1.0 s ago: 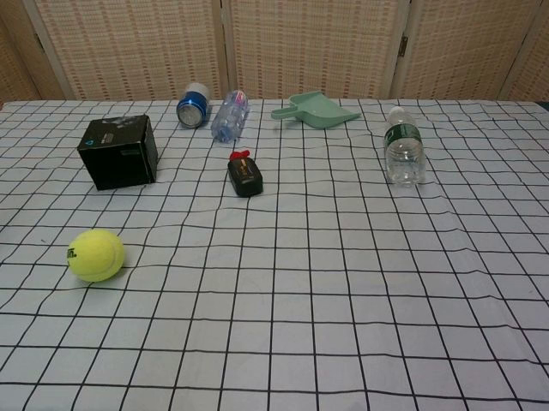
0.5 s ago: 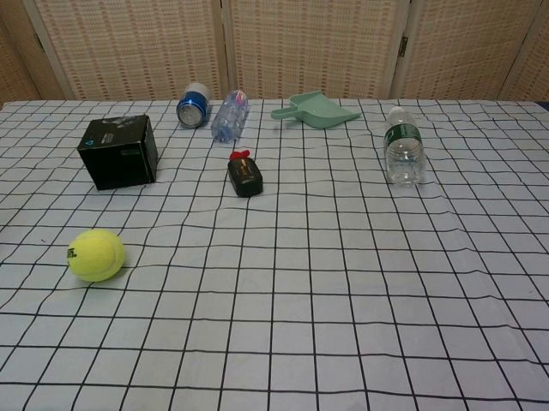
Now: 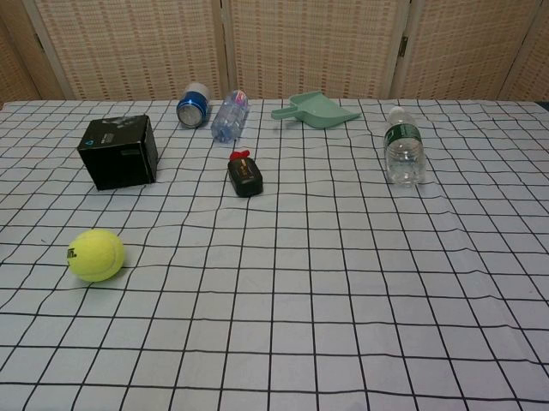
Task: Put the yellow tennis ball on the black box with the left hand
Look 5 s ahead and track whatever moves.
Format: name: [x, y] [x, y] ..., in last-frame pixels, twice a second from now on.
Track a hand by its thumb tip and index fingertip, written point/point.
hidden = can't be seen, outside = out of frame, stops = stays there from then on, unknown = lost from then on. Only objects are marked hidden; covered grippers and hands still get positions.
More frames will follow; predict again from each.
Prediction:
yellow tennis ball: [96, 255] [96, 255] [96, 255] [96, 255] [96, 255] [97, 253] [101, 239] [105, 222] [108, 214] [110, 205] [111, 193]
left five-fingered robot hand: outside outside outside outside [9, 303]/[19, 309] [39, 298]/[53, 305] [47, 297]/[57, 302] [66, 277]/[75, 281] [88, 260]/[96, 265] [97, 249]/[104, 254] [96, 241]/[107, 247]

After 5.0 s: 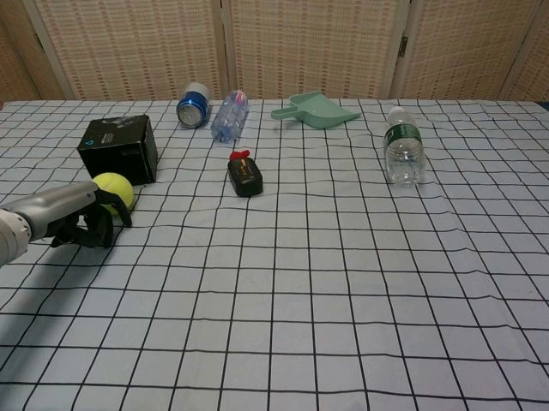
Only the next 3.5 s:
yellow tennis ball: [111, 193] [108, 186] [109, 181] [120, 168] [123, 162] [125, 158] stops
left five-fingered robot hand: [96, 241]/[107, 247] [96, 229]/[108, 229] [102, 218]/[112, 216] [110, 219]/[116, 214] [114, 212]/[119, 200] [121, 199]/[126, 170] [106, 198]/[119, 170] [25, 176]/[47, 155]

